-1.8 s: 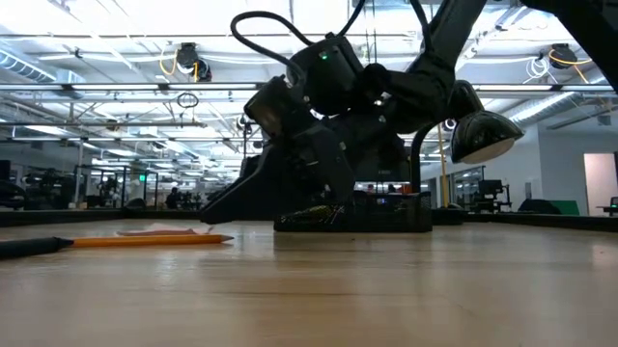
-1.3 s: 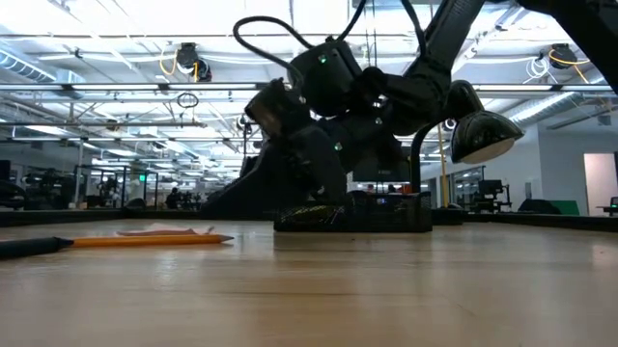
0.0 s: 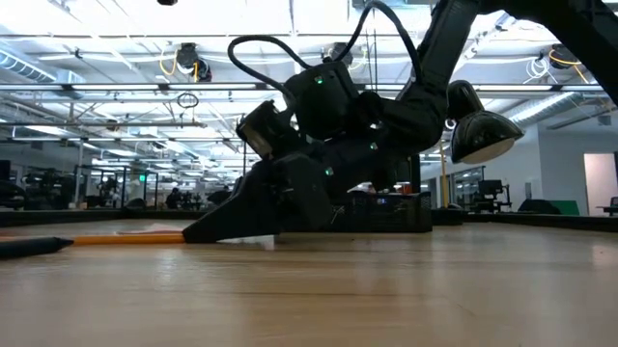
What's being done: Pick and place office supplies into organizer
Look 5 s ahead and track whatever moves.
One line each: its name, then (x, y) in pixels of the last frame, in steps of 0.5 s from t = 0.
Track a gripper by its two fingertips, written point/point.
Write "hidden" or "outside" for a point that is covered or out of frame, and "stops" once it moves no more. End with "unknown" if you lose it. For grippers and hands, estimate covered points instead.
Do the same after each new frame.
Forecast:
orange pencil: (116, 240) (115, 189) (122, 121) (154, 13) hidden hidden hidden hidden hidden hidden hidden
robot's right gripper: (201, 279)/(201, 278) (187, 240)/(187, 240) (186, 145)/(186, 146) (222, 10)/(222, 12) outside outside outside outside outside outside outside

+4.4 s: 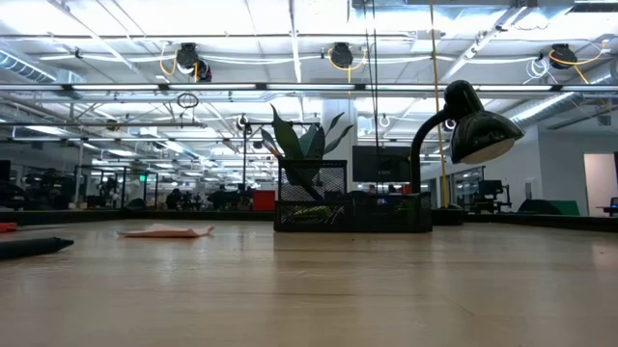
orange pencil: hidden hidden hidden hidden (308, 90) (315, 141) (319, 158) (316, 164) (308, 166) (301, 169) (301, 169)
robot's left gripper: outside outside outside outside (293, 56)/(295, 54) (303, 102)/(304, 100) (314, 121)/(318, 118) (311, 129)/(323, 117) (313, 71)/(323, 46) outside outside
robot's right gripper: outside outside outside outside/(407, 4) outside outside outside outside outside outside outside

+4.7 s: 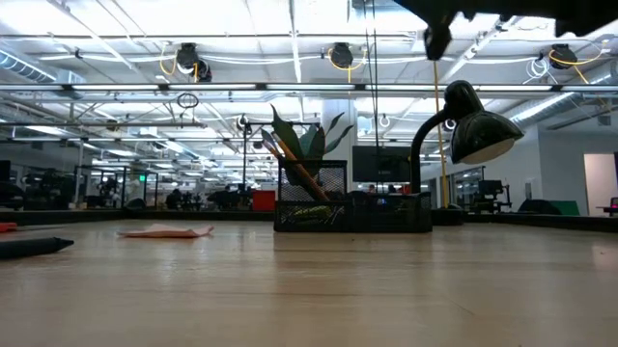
red-handled scissors: (12, 227) (12, 227) (12, 227) (12, 227) (12, 227) (12, 227) (12, 227) (13, 218) (19, 218) (34, 217) (75, 165)
robot's left gripper: outside outside outside (69, 75)/(70, 44) outside outside outside outside outside outside outside
robot's right gripper: outside outside outside (445, 35)/(438, 59) (444, 27)/(437, 51) (437, 35)/(433, 59) (436, 30)/(432, 53) (434, 34)/(431, 57) (434, 35)/(430, 58) (432, 42)/(429, 64) (432, 46)/(429, 68)

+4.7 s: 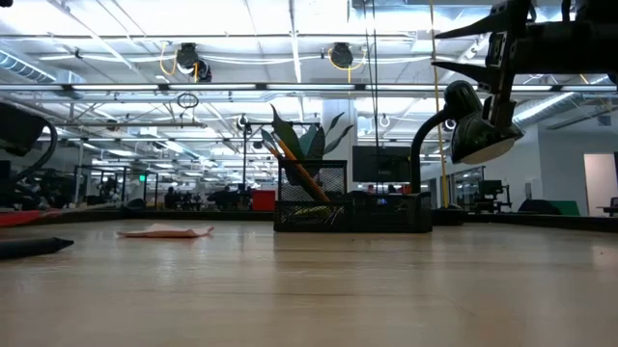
red-handled scissors: (41, 214) (97, 133) (154, 52) (211, 2) (247, 1) (248, 1) (248, 1) (247, 2) (261, 2) (252, 2) (220, 4)
robot's left gripper: outside outside (60, 35)/(61, 30) outside outside outside outside outside outside outside outside
robot's right gripper: (432, 44)/(429, 66) (432, 44)/(429, 66) outside/(425, 19) outside outside outside outside outside outside outside outside

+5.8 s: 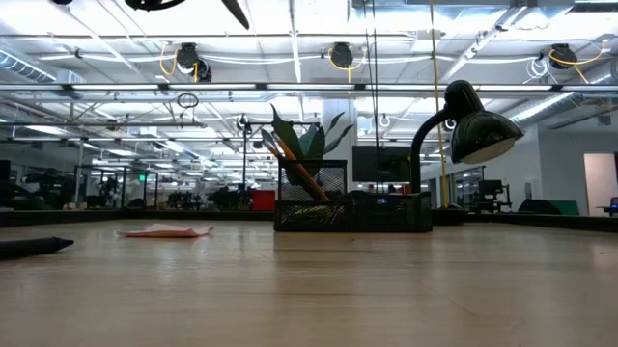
red-handled scissors: (229, 2) (235, 1) (237, 1) (252, 2) hidden hidden hidden hidden hidden (260, 2) (272, 1)

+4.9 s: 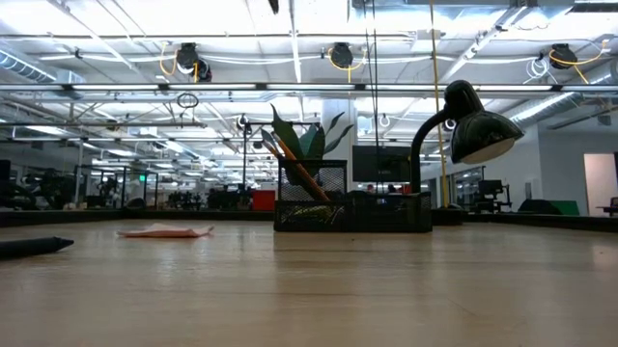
red-handled scissors: (272, 1) hidden hidden hidden hidden hidden hidden hidden hidden hidden (282, 46)
robot's left gripper: outside outside outside outside outside outside outside outside outside outside (268, 6)/(269, 4)
robot's right gripper: outside outside outside outside outside outside outside outside outside/(292, 3) outside outside

